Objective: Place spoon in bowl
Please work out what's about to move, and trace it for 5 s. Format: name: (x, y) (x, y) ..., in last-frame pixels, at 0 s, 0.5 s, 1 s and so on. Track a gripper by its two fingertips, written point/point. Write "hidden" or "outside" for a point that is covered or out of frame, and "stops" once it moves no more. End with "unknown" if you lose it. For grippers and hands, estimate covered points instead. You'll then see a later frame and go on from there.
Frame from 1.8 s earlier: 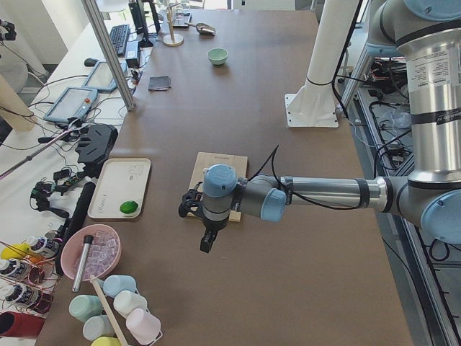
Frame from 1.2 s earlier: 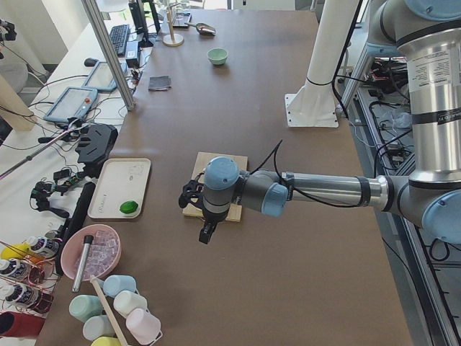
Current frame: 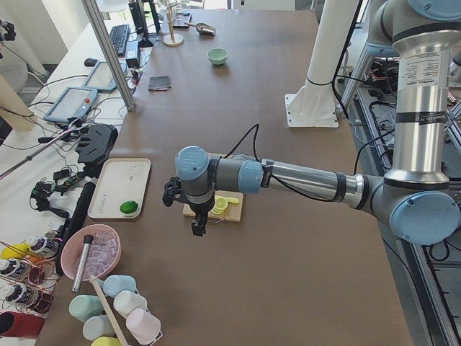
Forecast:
light green bowl: (218, 56) (218, 56) (218, 56) (218, 56) (218, 56) (218, 56) (218, 56) (218, 57) (218, 57) (222, 67) (229, 82)
robot's left gripper: (203, 232)/(210, 208) (205, 232)/(209, 207) (202, 236)/(207, 212) (194, 231)/(200, 208) (184, 205)/(190, 183) (187, 167)/(191, 149) (199, 155)/(201, 140) (201, 156)/(203, 141) (202, 161)/(204, 146) (207, 170)/(208, 159) (210, 173)/(211, 164)
robot's right gripper: (243, 6)/(242, 0) (242, 7)/(241, 1) (240, 7)/(239, 1) (239, 7)/(237, 2) (236, 11)/(233, 7) (225, 26)/(224, 22) (221, 46)/(220, 41) (221, 53)/(221, 49) (220, 54)/(220, 53) (218, 62)/(219, 62) (227, 81)/(227, 80)

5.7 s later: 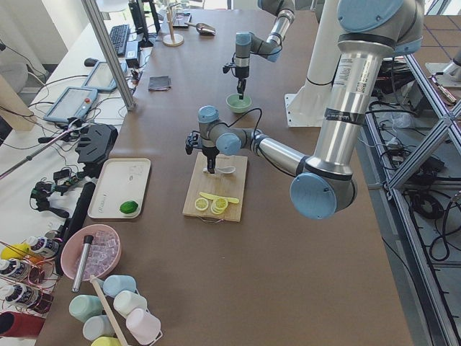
white spoon: (220, 170) (220, 170) (222, 141) (225, 110) (231, 108) stops
robot's left gripper: (212, 173)/(213, 167) (213, 172)/(214, 168) (215, 152)/(215, 149) (219, 113)/(219, 110) (232, 99)/(232, 95) (225, 107)/(223, 92) (205, 135)/(209, 119) (186, 182)/(196, 164) (184, 208)/(194, 188) (190, 223)/(200, 201) (196, 226)/(205, 204)
robot's right gripper: (241, 100)/(241, 100) (241, 101)/(243, 99) (232, 78)/(236, 75) (227, 58)/(230, 54) (228, 49)/(231, 44) (229, 45)/(232, 41) (229, 34)/(231, 29) (230, 20)/(229, 15) (233, 10)/(232, 5) stops

